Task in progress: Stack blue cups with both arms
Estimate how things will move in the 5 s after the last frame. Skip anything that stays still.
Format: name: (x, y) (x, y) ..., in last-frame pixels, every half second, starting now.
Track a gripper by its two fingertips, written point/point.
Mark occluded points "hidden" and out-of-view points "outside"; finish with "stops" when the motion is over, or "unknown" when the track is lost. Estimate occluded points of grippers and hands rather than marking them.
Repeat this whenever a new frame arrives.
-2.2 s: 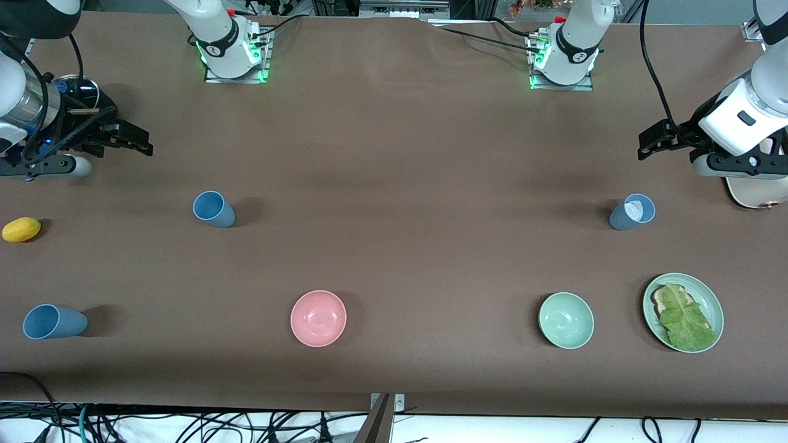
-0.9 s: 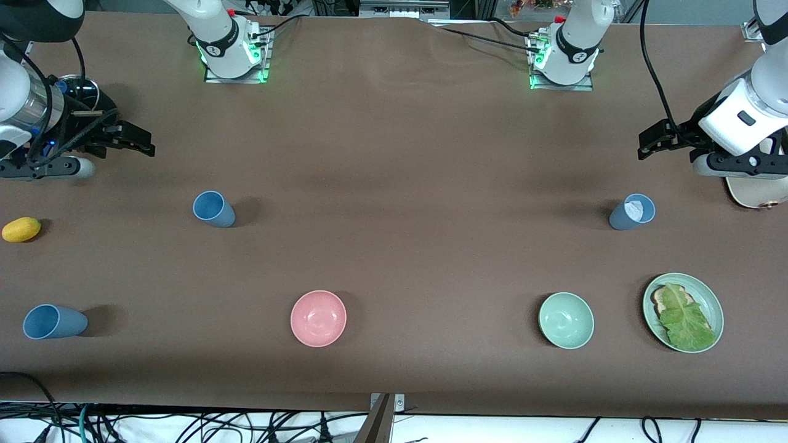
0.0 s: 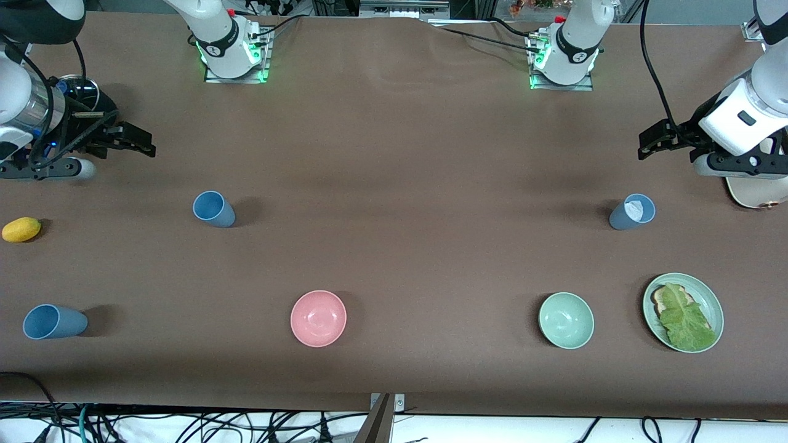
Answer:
blue cup with pale interior: (632, 212) (632, 212) (632, 212) (632, 212) (632, 212) (632, 212) (632, 212) (629, 212) (579, 209) (501, 200) (462, 196)
robot's left gripper: (642, 154)/(689, 157) (642, 154)/(690, 156) (643, 152)/(691, 155) (644, 153)/(691, 155) (663, 181)/(706, 180) (652, 208)/(689, 208) (635, 209)/(668, 209) (638, 211)/(644, 211) (603, 211)/(604, 211) (505, 197)/(506, 197) (468, 195)/(470, 195)
robot's right gripper: (108, 154)/(152, 153) (108, 154)/(152, 153) (108, 154)/(152, 153) (109, 154)/(153, 153) (128, 178)/(169, 176) (159, 198)/(196, 196) (170, 200)/(205, 197) (173, 209)/(207, 205) (185, 210)/(207, 207) (182, 212)/(184, 212) (181, 217)/(183, 216)

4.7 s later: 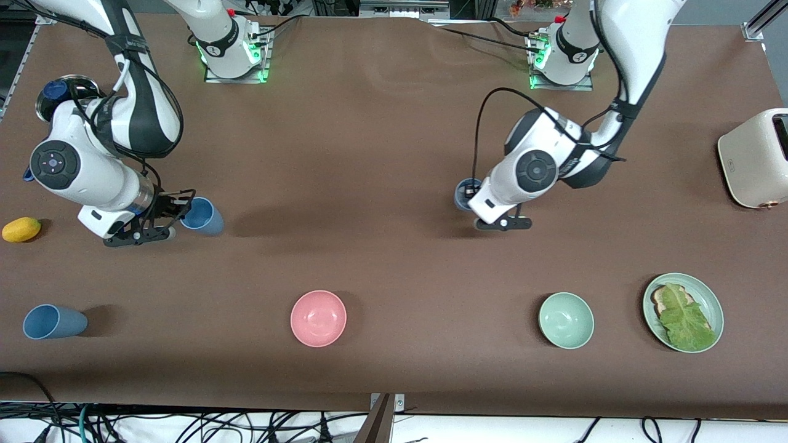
blue cup: (202, 217) (212, 218) (255, 219) (348, 202) (426, 185) (457, 172) (459, 178) (459, 182) (459, 186) stops
robot's left gripper: (482, 195)/(482, 195) (462, 198)/(473, 198) (499, 196)/(539, 193) (582, 185)/(628, 188) (623, 175)/(670, 183) (627, 164)/(675, 173) (627, 165)/(675, 174) (628, 164)/(675, 173) (629, 164)/(676, 173) (632, 165)/(679, 173) (637, 166)/(684, 173)
robot's right gripper: (179, 215)/(181, 215) (185, 217)/(187, 217) (229, 218)/(231, 218) (332, 200)/(334, 200) (414, 169)/(416, 169) (440, 160)/(442, 160) (443, 164)/(444, 164) (442, 168)/(445, 169) (415, 175)/(438, 184) (299, 200)/(341, 203) (172, 189)/(218, 187)

